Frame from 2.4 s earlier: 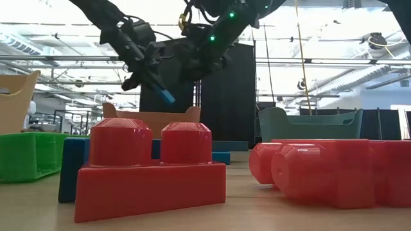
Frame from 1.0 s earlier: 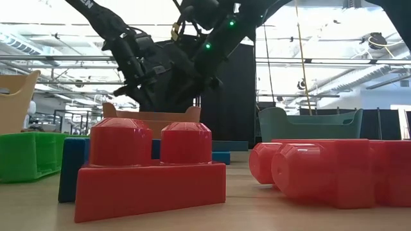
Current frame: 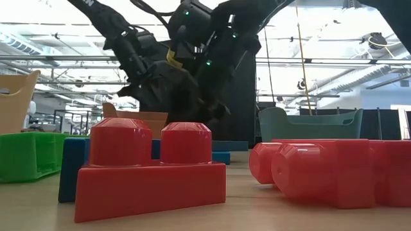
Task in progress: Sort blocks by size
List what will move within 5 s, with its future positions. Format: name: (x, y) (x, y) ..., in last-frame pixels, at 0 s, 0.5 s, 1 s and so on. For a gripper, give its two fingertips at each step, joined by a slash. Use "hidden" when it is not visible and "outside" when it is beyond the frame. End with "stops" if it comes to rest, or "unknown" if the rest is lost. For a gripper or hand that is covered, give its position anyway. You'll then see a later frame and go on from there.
yellow rectangular block: hidden hidden hidden hidden (184, 105) (185, 95) (184, 84) (184, 75) (184, 74) (181, 80) (178, 90)
robot's left gripper: (152, 108)/(160, 103) (153, 108)/(162, 102) (155, 108)/(163, 102) (159, 104)/(167, 96) (168, 91)/(172, 78) (174, 79)/(170, 66) (177, 76)/(169, 65) (178, 81)/(171, 72) (180, 77)/(175, 68) (179, 74)/(178, 72) (174, 93)/(174, 91)
robot's right gripper: (164, 135)/(177, 140) (178, 143)/(190, 145) (178, 157)/(191, 159) (185, 154)/(187, 155) (178, 121)/(181, 121) (180, 93)/(182, 95) (178, 89)/(180, 91) (178, 75)/(180, 77) (178, 74)/(180, 76) (178, 74)/(180, 76) (183, 80)/(192, 86)

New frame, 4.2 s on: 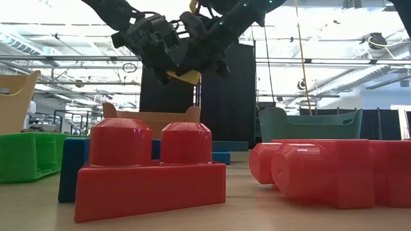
yellow rectangular block: (184, 74) (180, 84) (176, 94) (170, 95) (158, 104) hidden hidden hidden hidden hidden hidden
robot's left gripper: (179, 74)/(177, 71) (179, 80)/(178, 77) (171, 95)/(171, 93) (167, 93)/(168, 91) (157, 99)/(158, 99) (149, 107)/(152, 106) (147, 108)/(153, 106) (140, 90)/(147, 86) (125, 74)/(134, 68) (113, 72)/(124, 67) (113, 70)/(125, 65)
robot's right gripper: (178, 74)/(180, 76) (180, 77)/(185, 81) (182, 80)/(192, 86) (181, 102)/(190, 107) (165, 104)/(174, 110) (161, 99)/(169, 104) (160, 99)/(168, 104) (157, 110)/(159, 110) (150, 127)/(149, 125) (116, 124)/(119, 123) (122, 139)/(122, 139)

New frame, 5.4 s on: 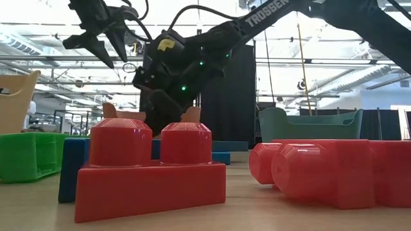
blue rectangular block: hidden hidden hidden hidden hidden hidden (172, 130) (173, 100) (169, 73) (170, 70) (171, 67)
robot's left gripper: (114, 68)/(125, 62) (114, 67)/(125, 61) (111, 65)/(123, 59) (110, 65)/(122, 59) (109, 65)/(121, 59) (109, 65)/(122, 59) (111, 65)/(123, 58) (138, 53)/(148, 42) (144, 52)/(154, 41) (148, 70)/(158, 60) (172, 70)/(179, 60)
robot's right gripper: (137, 151)/(137, 151) (162, 128)/(162, 128) (163, 133)/(154, 128) (167, 157)/(141, 142) (178, 167)/(158, 158) (192, 169)/(182, 167) (191, 142)/(187, 143) (188, 105)/(186, 106) (178, 72)/(179, 73) stops

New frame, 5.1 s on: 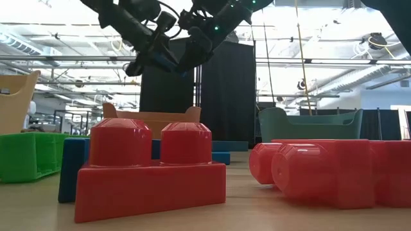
blue rectangular block: (171, 67) (167, 67) (159, 81) (159, 111) hidden hidden hidden hidden hidden hidden hidden
robot's left gripper: (173, 71)/(178, 64) (172, 72)/(174, 70) (163, 86)/(165, 84) (164, 118)/(166, 117) (166, 122)/(169, 120) (165, 108)/(173, 102) (163, 74)/(169, 67) (165, 74)/(172, 67) (178, 66)/(184, 57) (188, 51)/(194, 40) (187, 38)/(194, 23)
robot's right gripper: (177, 72)/(178, 72) (183, 77)/(187, 78) (203, 93)/(208, 94) (222, 98)/(225, 100) (222, 94)/(225, 97) (226, 93)/(229, 96) (246, 85)/(249, 90) (285, 90)/(285, 98) (311, 99)/(302, 107) (344, 126)/(311, 125) (329, 155)/(296, 142)

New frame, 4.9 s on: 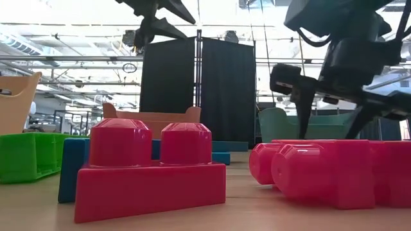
pink rectangular block: hidden hidden hidden (277, 141) (221, 73) (212, 59) (211, 58) (211, 58) (210, 60) (202, 63) (172, 85)
robot's left gripper: (188, 38)/(194, 24) (184, 40)/(191, 25) (183, 42)/(190, 28) (182, 45)/(191, 31) (183, 51)/(193, 34) (182, 58)/(198, 31) (202, 69)/(216, 46) (205, 65)/(213, 54) (208, 61)/(210, 57) (200, 63)/(202, 60) (166, 92)/(169, 90)
robot's right gripper: (337, 155)/(303, 144) (323, 174)/(290, 162) (309, 166)/(295, 162) (287, 148)/(276, 145) (224, 76)/(221, 76) (212, 61)/(212, 61) (211, 59)/(211, 60) (212, 60)/(212, 60) (212, 60)/(212, 60) (217, 60)/(219, 61) (224, 73)/(227, 76)

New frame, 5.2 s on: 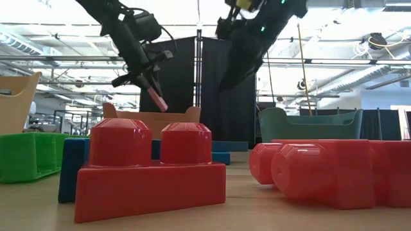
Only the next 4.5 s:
pink rectangular block: (156, 98) (148, 108) hidden hidden hidden hidden hidden hidden hidden hidden
dark teal rectangular block: (227, 146) (227, 146) (227, 146) (227, 146) (227, 146) (217, 131) (203, 103) (194, 76) (188, 72) (188, 74)
robot's left gripper: (156, 97)/(158, 96) (148, 112)/(151, 111) (145, 121)/(154, 119) (158, 111)/(166, 105) (164, 103)/(172, 97) (175, 95)/(182, 86) (182, 79)/(187, 66) (184, 77)/(190, 64) (187, 76)/(193, 63) (190, 72)/(191, 70)
robot's right gripper: (220, 88)/(223, 89) (218, 112)/(218, 113) (226, 115)/(222, 117) (236, 126)/(225, 128) (235, 149)/(225, 147) (231, 146)/(228, 146) (215, 106)/(216, 105) (203, 82)/(205, 82) (197, 75)/(199, 76) (196, 75)/(202, 75)

